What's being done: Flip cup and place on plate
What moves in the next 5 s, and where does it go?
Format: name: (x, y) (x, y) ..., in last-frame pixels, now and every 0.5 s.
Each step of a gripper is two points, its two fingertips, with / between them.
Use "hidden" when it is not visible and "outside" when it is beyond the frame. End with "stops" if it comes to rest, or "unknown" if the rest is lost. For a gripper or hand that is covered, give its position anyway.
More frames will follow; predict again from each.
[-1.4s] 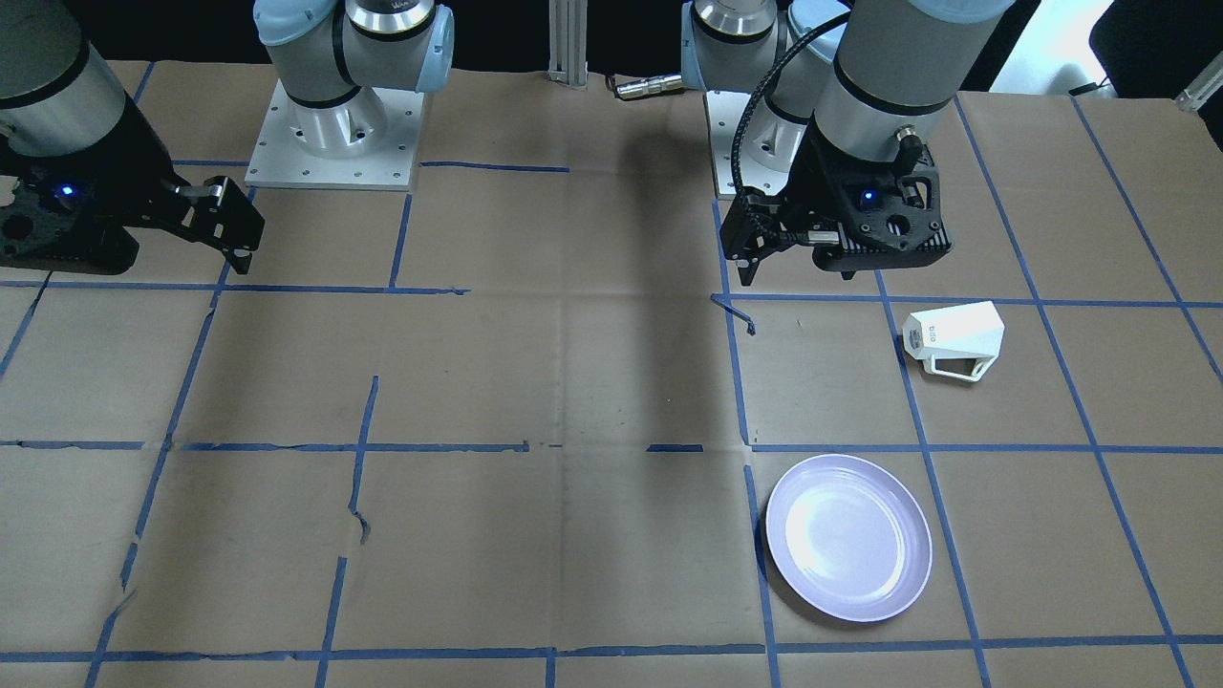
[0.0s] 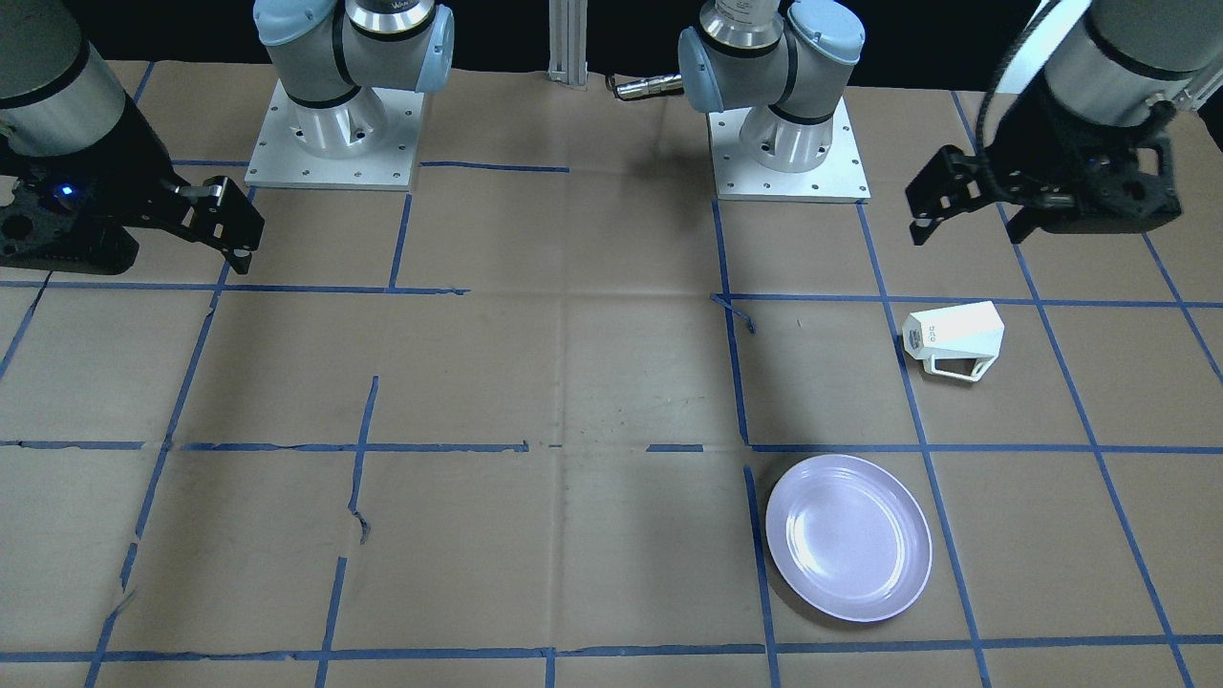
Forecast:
white faceted cup with handle: (955, 338) (955, 338) (955, 338) (955, 338) (955, 338) (955, 338) (955, 338) (955, 338) (955, 335) (983, 308) (1018, 274)
robot's left gripper: (996, 240)/(908, 242) (1143, 220)/(1062, 214) (1181, 218)/(1110, 207) (1130, 275)/(1083, 251) (1063, 322)/(1046, 288) (1010, 340)/(1011, 302) (985, 336)/(996, 296) (977, 327)/(994, 288) (975, 317)/(979, 309) (990, 309)/(991, 307) (1047, 258)/(1048, 256)

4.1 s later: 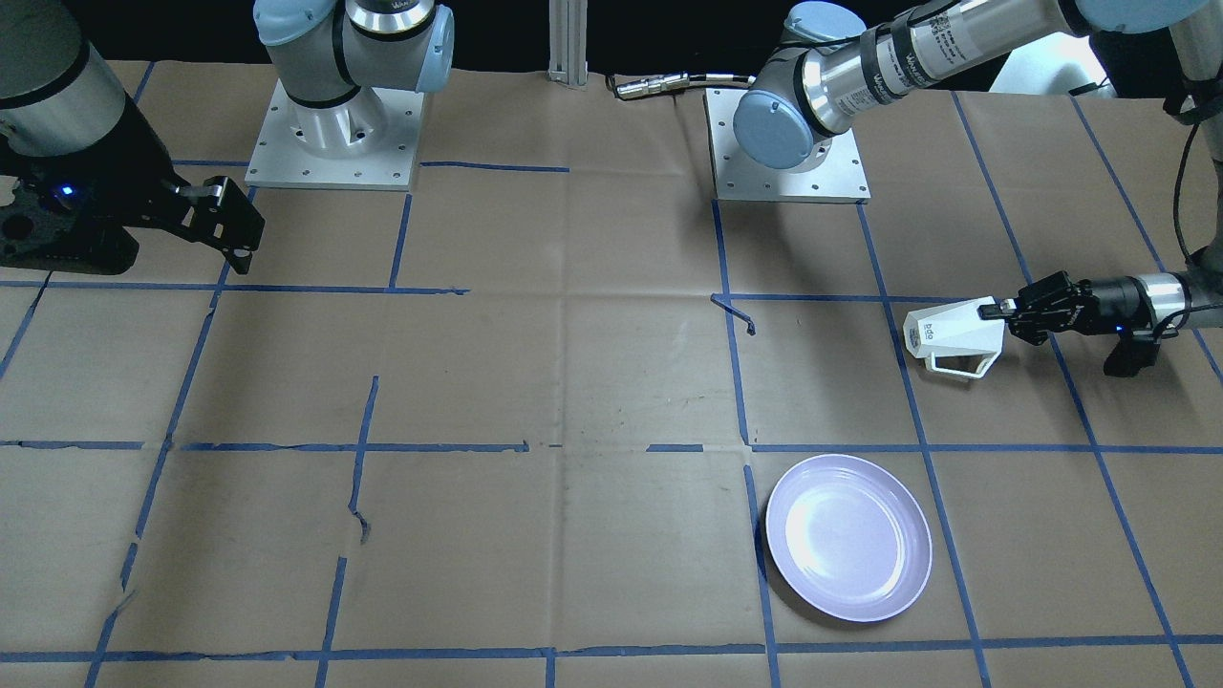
white faceted cup with handle: (955, 334) (991, 300) (1026, 266) (987, 324) (944, 387) (910, 438) hidden hidden hidden hidden (850, 491)
robot's left gripper: (977, 316)/(979, 312) (1001, 300)/(1002, 299) (1056, 246)/(1057, 244) (1027, 238)/(1027, 237) (932, 335)/(930, 334) (872, 430)/(869, 430) (810, 485)/(807, 485) (807, 485)/(804, 485) (827, 485)/(824, 485) (837, 493)/(829, 493) (885, 473)/(830, 469)

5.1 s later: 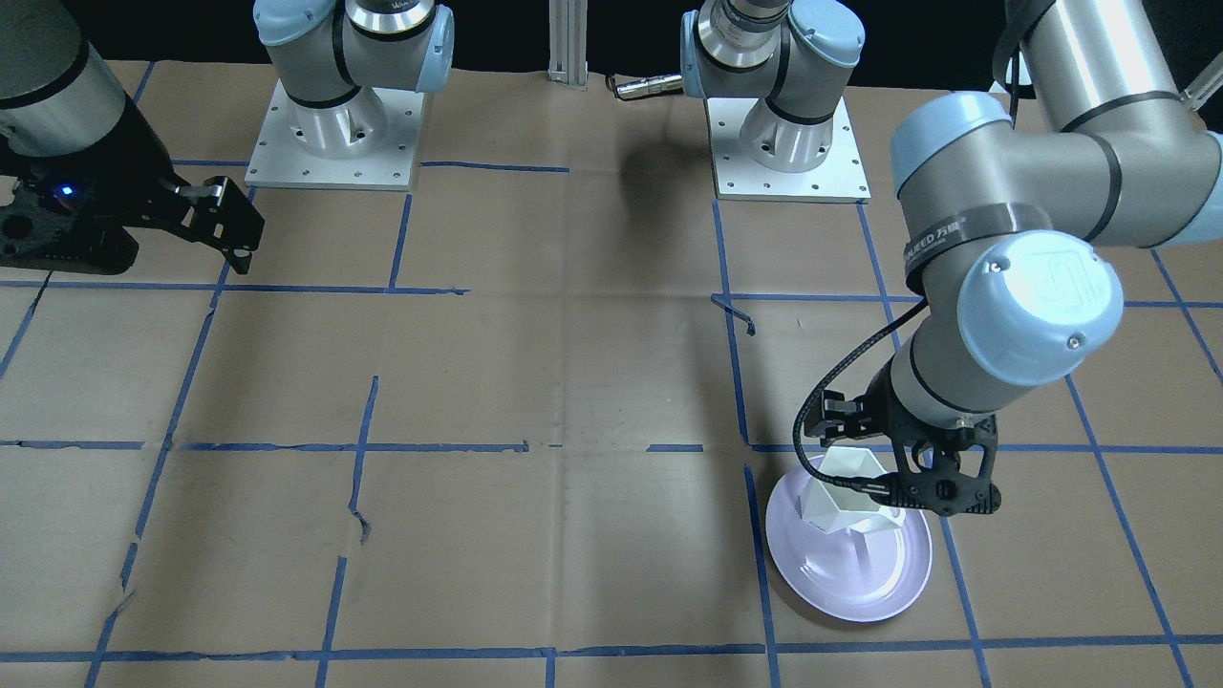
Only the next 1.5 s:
robot's left gripper: (903, 445)/(828, 440) (881, 341)/(787, 341) (854, 294)/(760, 291) (846, 286)/(752, 283)

